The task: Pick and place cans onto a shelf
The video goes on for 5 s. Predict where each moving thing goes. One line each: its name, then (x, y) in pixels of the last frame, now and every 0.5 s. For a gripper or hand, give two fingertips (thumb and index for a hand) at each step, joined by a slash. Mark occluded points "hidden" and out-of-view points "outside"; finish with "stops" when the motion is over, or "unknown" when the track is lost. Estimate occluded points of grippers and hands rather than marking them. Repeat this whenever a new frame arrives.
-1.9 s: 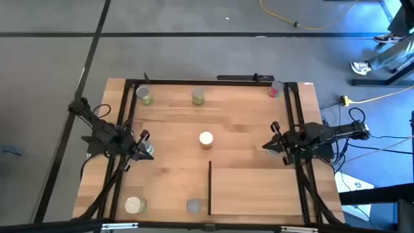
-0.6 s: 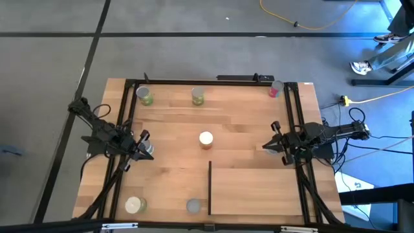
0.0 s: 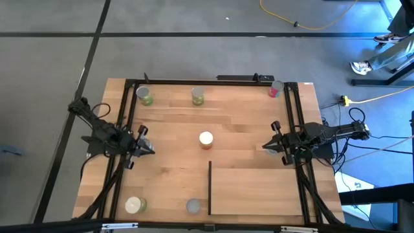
robot's left gripper: (155, 152)/(155, 152) (146, 126)/(146, 126) (139, 109)/(139, 109) (133, 106)/(133, 106) (131, 81)/(131, 81) (132, 83)/(132, 83) (136, 81)/(136, 81) (139, 83)/(140, 83) (141, 88)/(143, 89) (148, 95)/(150, 96) (148, 91)/(150, 92)
robot's right gripper: (262, 148)/(262, 147) (264, 137)/(264, 136) (268, 122)/(268, 121) (272, 109)/(272, 108) (265, 102)/(265, 102) (264, 100)/(265, 99) (262, 103)/(262, 102) (261, 105)/(262, 105) stops

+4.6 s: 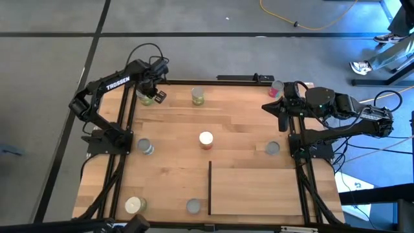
green can with white top: (145, 96) (145, 96) (145, 96) (145, 96) (145, 95) (145, 94) (146, 94) (149, 91) (176, 83) (195, 106) hidden
robot's left gripper: (149, 94)/(150, 95) (148, 91)/(150, 92) (147, 92)/(149, 92) (147, 95)/(149, 95) (146, 93)/(148, 94) (146, 94)/(147, 96) (146, 95)/(146, 95) (154, 87)/(154, 87) (172, 83)/(172, 83) (189, 108)/(189, 108) (186, 142)/(186, 142)

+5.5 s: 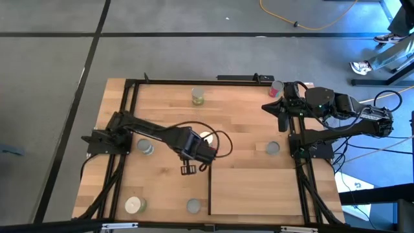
robot's left gripper: (189, 153)/(189, 153) (186, 155)/(186, 155) (186, 154)/(186, 154) (184, 153)/(184, 154) (188, 143)/(188, 143) (184, 125)/(184, 126) (174, 118)/(175, 119) (164, 116)/(165, 117) stops
robot's right gripper: (261, 108)/(261, 107) (261, 108)/(261, 107) (261, 108)/(261, 107) (261, 108)/(261, 107) (260, 109)/(260, 108) (240, 104)/(240, 104) (208, 113)/(208, 113) (193, 129)/(193, 126) (184, 137)/(184, 134) (184, 141)/(185, 137) (186, 143)/(187, 140)

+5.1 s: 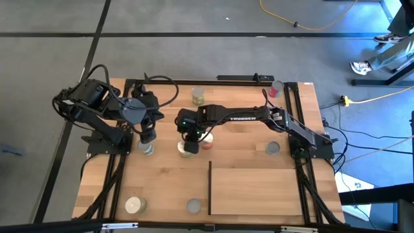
green can with white top: (185, 149) (185, 149) (185, 149) (186, 149) (188, 144) (211, 144) (230, 150) (231, 174) (224, 195) (224, 201) (221, 203)
robot's right gripper: (186, 143)/(187, 140) (185, 140)/(185, 137) (186, 143)/(186, 140) (187, 143)/(187, 143) (189, 135)/(189, 135) (211, 123)/(211, 123) (234, 145)/(234, 145) (232, 163)/(232, 163) (226, 189)/(226, 189) (223, 193)/(223, 193) (222, 194)/(222, 194)

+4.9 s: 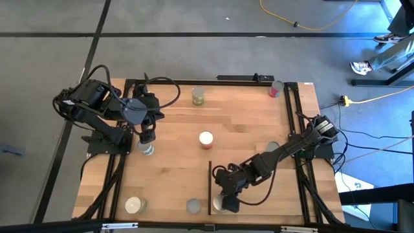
robot's left gripper: (164, 116)/(165, 117) (164, 116)/(165, 117) (164, 116)/(165, 117) (164, 116)/(165, 117) (164, 116)/(165, 117) (164, 116)/(165, 117) (164, 116)/(165, 117) (164, 116)/(165, 117) (170, 98)/(170, 99) (192, 90)/(192, 90) (195, 90)/(195, 92)
robot's right gripper: (222, 194)/(222, 194) (223, 196)/(223, 194) (223, 197)/(223, 196) (223, 197)/(223, 196) (221, 194)/(221, 193) (221, 193)/(221, 193) (222, 195)/(222, 194) (227, 187)/(227, 185) (231, 136)/(231, 134) (238, 105)/(239, 103) (241, 85)/(242, 84)

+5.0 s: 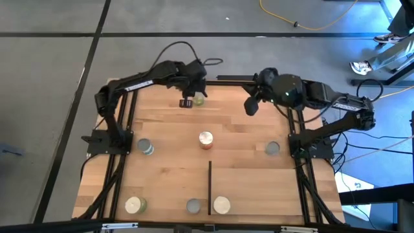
green can with silver top: (198, 96) (198, 96) (198, 96) (198, 96) (198, 96) (198, 96) (198, 96) (199, 96) (202, 97) (210, 103) (217, 108)
hand on the left: outside outside outside outside (162, 232)/(170, 226) (163, 231)/(175, 220) (164, 230)/(176, 219) (164, 230)/(176, 218) (164, 231)/(176, 220) outside outside
hand on the right: outside outside (248, 232)/(248, 228) (241, 231)/(238, 225) (242, 232)/(239, 227) (245, 232)/(241, 228) (245, 232)/(242, 228) (246, 232)/(243, 228) (247, 232)/(245, 228) outside outside
robot's left gripper: (195, 90)/(195, 92) (196, 97)/(195, 98) (192, 91)/(191, 92) (189, 89)/(189, 90) (194, 95)/(193, 97) (195, 94)/(194, 96) (194, 96)/(193, 98) (195, 96)/(195, 97) (195, 97)/(195, 97) (200, 94)/(200, 94) (211, 100)/(211, 100)
robot's right gripper: (241, 85)/(242, 84) (237, 81)/(238, 79) (219, 80)/(219, 79) (215, 92)/(215, 91) (215, 86)/(215, 84) (217, 85)/(216, 84) (217, 85)/(216, 84) (217, 85)/(216, 84) (219, 81)/(219, 80) (228, 73)/(227, 71) (240, 69)/(240, 67)

